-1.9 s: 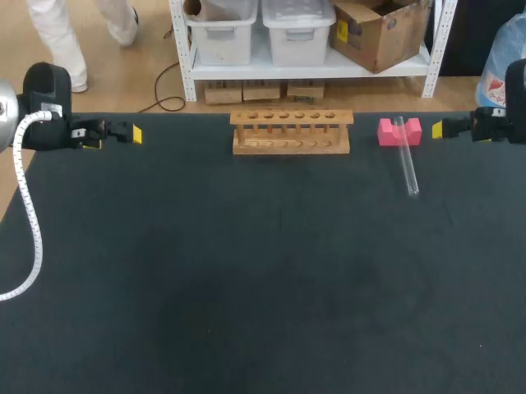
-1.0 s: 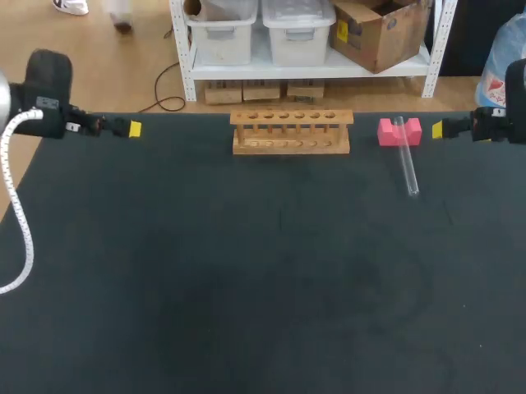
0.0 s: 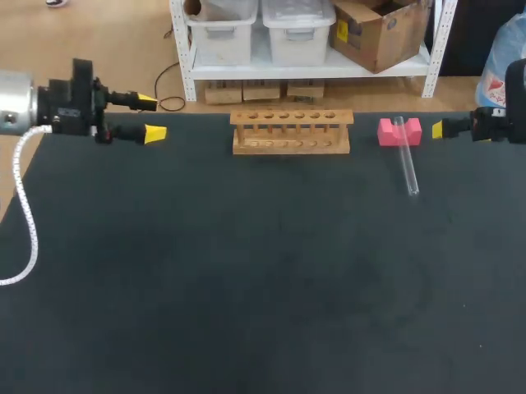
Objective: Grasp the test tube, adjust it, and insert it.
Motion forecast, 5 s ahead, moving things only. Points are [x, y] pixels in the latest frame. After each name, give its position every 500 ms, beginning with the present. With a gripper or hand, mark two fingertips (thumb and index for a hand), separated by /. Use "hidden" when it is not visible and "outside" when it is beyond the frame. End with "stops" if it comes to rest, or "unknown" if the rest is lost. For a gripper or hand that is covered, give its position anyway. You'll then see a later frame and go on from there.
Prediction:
left gripper: [166, 133]/[157, 104] [174, 132]/[164, 105] [182, 132]/[171, 105] [191, 131]/[178, 105] stops
right gripper: [433, 131]/[473, 137] [430, 129]/[471, 133] [426, 126]/[469, 129] [422, 123]/[467, 125] [413, 122]/[459, 125] [403, 121]/[451, 125] [394, 125]/[441, 129] [385, 139]/[430, 141] [382, 149]/[424, 149] [385, 155]/[427, 154] [383, 161]/[425, 159]

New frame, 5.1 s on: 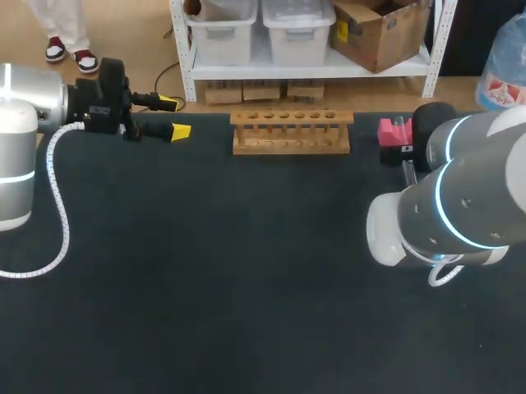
clear glass test tube: [406, 156] [406, 156] [406, 156] [406, 156] [409, 156] [412, 156] [407, 150] [402, 134] [374, 119] [338, 116] [318, 123]
right gripper: [382, 161]/[424, 159] [389, 159]/[418, 158] [395, 158]/[413, 157] [399, 158]/[412, 156] [403, 159]/[415, 157] [407, 158]/[418, 155] [402, 151]/[413, 149] [396, 136]/[408, 134] [368, 121]/[380, 119] [331, 117]/[344, 115] [311, 123]/[324, 122]

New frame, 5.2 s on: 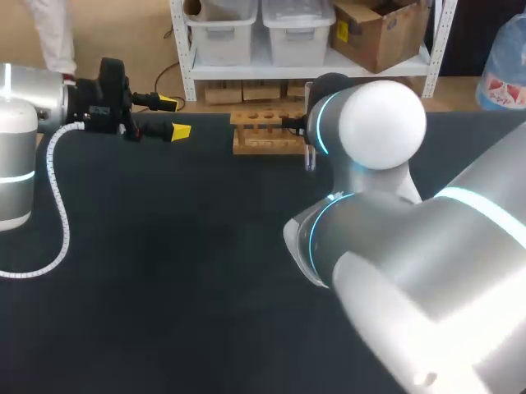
clear glass test tube: [310, 126] [305, 132] [305, 137] [306, 139] [307, 139] [311, 136] [314, 136] [315, 135] [324, 125] [333, 116] [337, 115]
right gripper: [303, 125]/[316, 125] [298, 130]/[311, 131] [298, 134]/[311, 135] [299, 136]/[311, 137] [301, 136]/[313, 137] [304, 132]/[317, 132] [308, 133]/[321, 133] [308, 131]/[321, 131] [317, 122]/[331, 122] [326, 113]/[340, 113] [329, 112]/[343, 113]

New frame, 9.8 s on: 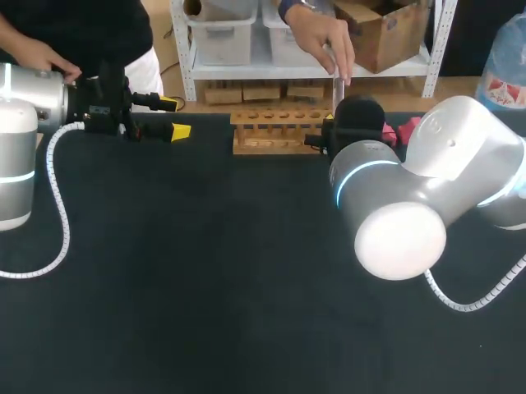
clear glass test tube: [337, 118] [337, 118] [335, 120] [329, 123] [319, 127] [316, 130] [316, 130] [318, 128] stops
right gripper: [330, 117]/[345, 118] [330, 117]/[345, 118] [329, 118]/[344, 119] [322, 122]/[337, 122] [312, 126]/[326, 126] [310, 128]/[324, 127] [309, 129]/[322, 128] [311, 127]/[324, 126] stops
hand on the left: [66, 80]/[80, 73] [58, 76]/[68, 70] [20, 69]/[34, 64] outside outside outside outside outside outside outside outside
hand on the right: [332, 71]/[344, 78] [320, 43]/[348, 52] outside outside outside outside outside outside outside outside outside

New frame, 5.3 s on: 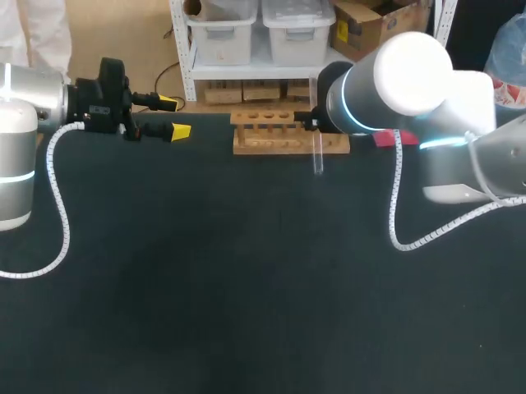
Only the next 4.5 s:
clear glass test tube: [316, 124] [329, 112] [342, 109] [354, 109] stops
right gripper: [310, 122]/[323, 121] [321, 110]/[336, 111] [335, 108]/[350, 109] [347, 108]/[361, 110] stops

